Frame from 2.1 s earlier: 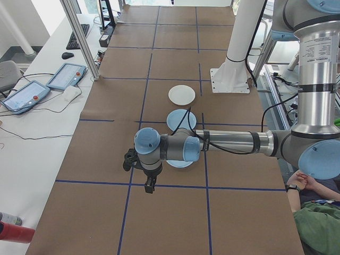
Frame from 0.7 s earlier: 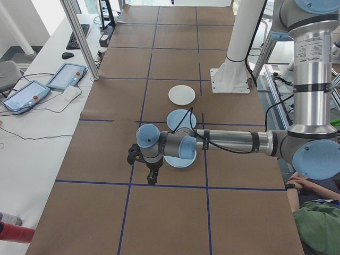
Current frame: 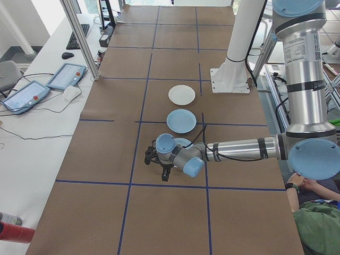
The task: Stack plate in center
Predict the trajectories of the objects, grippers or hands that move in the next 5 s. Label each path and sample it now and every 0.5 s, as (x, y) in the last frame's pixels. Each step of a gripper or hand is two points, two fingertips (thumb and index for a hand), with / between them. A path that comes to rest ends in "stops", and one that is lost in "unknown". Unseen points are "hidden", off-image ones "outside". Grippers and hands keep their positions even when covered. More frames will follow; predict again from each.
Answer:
light blue plate: (180, 153) (180, 153) (178, 151) (174, 147) (169, 142) (168, 136) (171, 128) (174, 121) (177, 118) (179, 119) (181, 120)
black robot gripper: (165, 181)/(166, 177) (169, 178)/(170, 173) (170, 174)/(172, 169) (168, 170)/(170, 165) (166, 165)/(168, 161) (167, 158)/(168, 154) (170, 147)/(171, 144) (174, 136)/(174, 133) (176, 132)/(177, 129) (178, 132)/(178, 129) (179, 133)/(180, 130)

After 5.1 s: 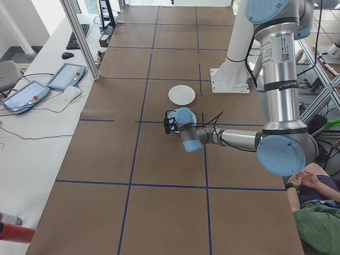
black robot gripper: (180, 133)/(180, 130) (180, 120)/(181, 116) (181, 104)/(181, 100) (181, 94)/(181, 90) (180, 96)/(180, 92) (180, 97)/(180, 94) (180, 98)/(180, 95) (180, 99)/(180, 96) (180, 99)/(180, 97) (178, 97)/(178, 95) (177, 107)/(177, 105)
human hand with wristwatch on the left: (302, 175)/(299, 171) (301, 180)/(297, 175) (302, 180)/(298, 175) (304, 181)/(299, 176) (304, 183)/(299, 179) (303, 180)/(298, 176) (301, 177)/(296, 174) (298, 173)/(291, 171) (294, 169)/(285, 168) (304, 173)/(296, 169) (306, 174)/(298, 170)
human hand on the right: (305, 171)/(298, 173) (300, 175)/(293, 178) (299, 175)/(293, 177) (299, 175)/(293, 178) (299, 176)/(293, 178) (298, 174)/(292, 176) (298, 172)/(292, 174) (301, 170)/(295, 172) (303, 167)/(299, 171) (302, 170)/(294, 171) (302, 171)/(293, 172)

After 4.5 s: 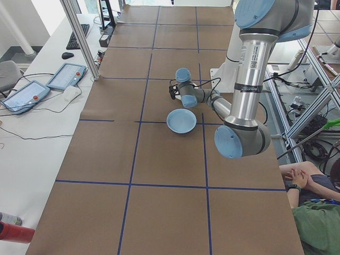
cream white plate: (185, 91) (184, 100) (183, 109) (182, 118) stops
black robot gripper: (178, 97)/(178, 95) (177, 108)/(177, 105) (175, 119)/(176, 116) (174, 129)/(175, 126) (173, 131)/(174, 127) (172, 140)/(173, 136) (171, 149)/(172, 145) (169, 159)/(170, 156) (149, 191)/(151, 187) (145, 201)/(146, 197) (146, 203)/(147, 199)
human hand on the right: (302, 171)/(293, 171) (302, 171)/(293, 173) (302, 172)/(294, 174) (302, 173)/(294, 175) (300, 173)/(292, 175) (299, 174)/(291, 176) (297, 174)/(289, 177) (295, 175)/(287, 178) (296, 173)/(288, 176) stops

